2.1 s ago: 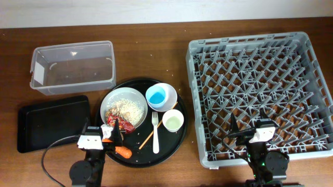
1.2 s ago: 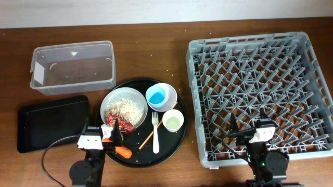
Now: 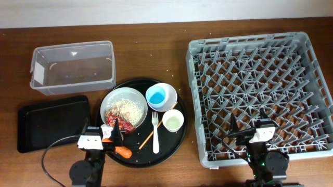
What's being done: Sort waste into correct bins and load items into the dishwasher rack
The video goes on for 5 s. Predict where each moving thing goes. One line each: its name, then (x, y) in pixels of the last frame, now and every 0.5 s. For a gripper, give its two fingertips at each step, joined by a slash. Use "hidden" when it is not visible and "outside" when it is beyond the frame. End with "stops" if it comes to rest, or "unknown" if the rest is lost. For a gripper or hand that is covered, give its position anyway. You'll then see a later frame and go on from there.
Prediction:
red snack wrapper: (121, 124) (121, 124) (121, 124) (121, 124) (121, 124) (121, 124) (121, 124) (116, 115) (104, 86) (100, 78) (97, 72)
robot's left gripper: (88, 118)/(116, 119) (88, 118)/(116, 119) (88, 120)/(116, 121) (90, 124)/(118, 124) (103, 126)/(127, 121) (113, 126)/(128, 117) (120, 122)/(128, 117) (124, 119)/(124, 119) (97, 70)/(97, 70) (88, 62)/(98, 56) (90, 128)/(109, 119)
robot's right gripper: (233, 114)/(260, 111) (233, 114)/(260, 111) (232, 117)/(258, 114) (231, 118)/(258, 115) (228, 120)/(254, 117) (228, 120)/(254, 118) (228, 120)/(254, 118) (228, 120)/(254, 118) (228, 121)/(254, 118) (228, 121)/(253, 119) (227, 126)/(252, 124)

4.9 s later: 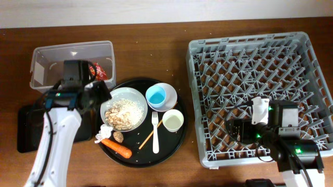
crumpled white tissue: (104, 133) hidden hidden hidden hidden hidden hidden (102, 118) (97, 60) (104, 73) hidden
robot's left gripper: (91, 100)/(107, 92) (94, 145)/(112, 137) (97, 146)/(111, 140) (98, 145)/(111, 139) (103, 143)/(107, 141) (100, 147)/(109, 143) (103, 140)/(103, 140) (98, 128)/(98, 128) (92, 67)/(92, 67) (94, 71)/(102, 67) (131, 88)/(141, 85)

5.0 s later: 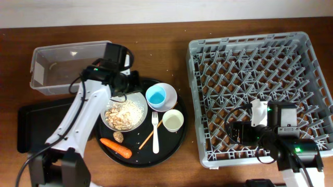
blue cup: (156, 96) (156, 96) (165, 90) (177, 83) (185, 89) (193, 95) (199, 100) (200, 101) (201, 97) (240, 102) (287, 110)
robot's left gripper: (131, 88)/(141, 85) (144, 95)/(153, 94) (148, 94)/(148, 94) (167, 82)/(167, 82) (186, 95)/(186, 95) (189, 98)/(189, 98) (192, 100)/(192, 100) (193, 101)/(193, 101) (172, 96)/(176, 96) (124, 101)/(130, 100) (119, 102)/(125, 101)
robot's right gripper: (227, 128)/(252, 126) (226, 128)/(252, 127) (226, 128)/(252, 127) (207, 112)/(224, 101) (202, 116)/(210, 99) (203, 115)/(209, 100) (203, 114)/(208, 101) (204, 114)/(207, 103) (204, 109)/(209, 101) (236, 101)/(250, 101) (291, 103)/(307, 109)

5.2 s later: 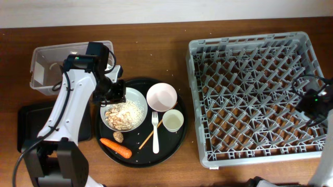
blue cup: (306, 113) (307, 121) (304, 124) (303, 124) (304, 124) (304, 124) (304, 124) (304, 124) hidden hidden hidden
white cup: (173, 121) (173, 121) (173, 121) (173, 121) (173, 121) (171, 121) (175, 111) (188, 90) (190, 90) stops
robot's left gripper: (119, 102)/(125, 101) (119, 102)/(125, 101) (119, 102)/(125, 101) (119, 102)/(125, 101) (143, 107)/(155, 108) (160, 122)/(166, 123) (167, 103)/(167, 103) (178, 90)/(178, 90) (182, 92)/(182, 92) stops
robot's right gripper: (301, 108)/(316, 117) (305, 116)/(317, 126) (300, 116)/(315, 128) (293, 112)/(310, 127) (238, 106)/(259, 108) (235, 109)/(256, 110) (232, 107)/(255, 107) (200, 108)/(203, 93) (197, 106)/(202, 89) (196, 101)/(199, 85) (196, 100)/(198, 89)

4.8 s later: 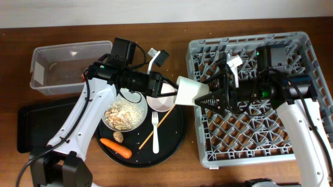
white cup: (192, 92) (190, 92) (253, 76) (303, 97) (295, 97) (291, 97) (291, 97) (291, 97) (291, 97) hidden (291, 97)
pale pink bowl: (162, 97) (162, 97) (162, 97) (162, 97) (162, 97) (162, 97) (162, 97) (162, 97) (182, 88) (232, 64) (315, 44)
robot's left gripper: (182, 91)/(182, 91) (180, 90)/(182, 90) (138, 99)/(147, 97) (137, 100)/(146, 98) (137, 100)/(146, 98) (108, 111)/(122, 109) (90, 114)/(107, 108) stops
robot's right gripper: (196, 102)/(198, 87) (197, 100)/(199, 90) (254, 81)/(266, 82) (301, 95)/(312, 104) (286, 84)/(303, 101) (194, 100)/(217, 92) (163, 95)/(178, 89) (171, 93)/(180, 90) (175, 94)/(176, 93) (187, 78)/(187, 78) (323, 48)/(323, 48)

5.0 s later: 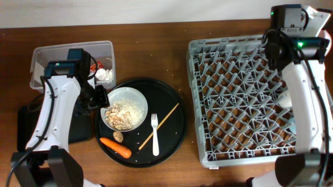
pale pink bowl: (315, 44) (297, 54) (274, 53) (260, 58) hidden (239, 74) hidden hidden hidden hidden hidden
grey plate with food scraps: (124, 109) (124, 109) (124, 109) (124, 109) (124, 109) (124, 109) (124, 109) (124, 109) (124, 109) (123, 110) (112, 112)
robot's left gripper: (90, 113)/(107, 108) (90, 113)/(107, 108) (90, 111)/(107, 106) (90, 110)/(107, 105) (90, 110)/(107, 105) (92, 110)/(109, 104) (136, 103)/(152, 100) (146, 106)/(161, 103) (143, 109)/(151, 108) (145, 107)/(145, 107) (135, 108)/(135, 108)
robot's right gripper: (323, 48)/(323, 48) (303, 55)/(304, 55) (283, 53)/(283, 53) (265, 61)/(265, 61) (243, 90)/(251, 87) (224, 91)/(245, 90) (202, 101)/(222, 97) (203, 102)/(223, 98) stops

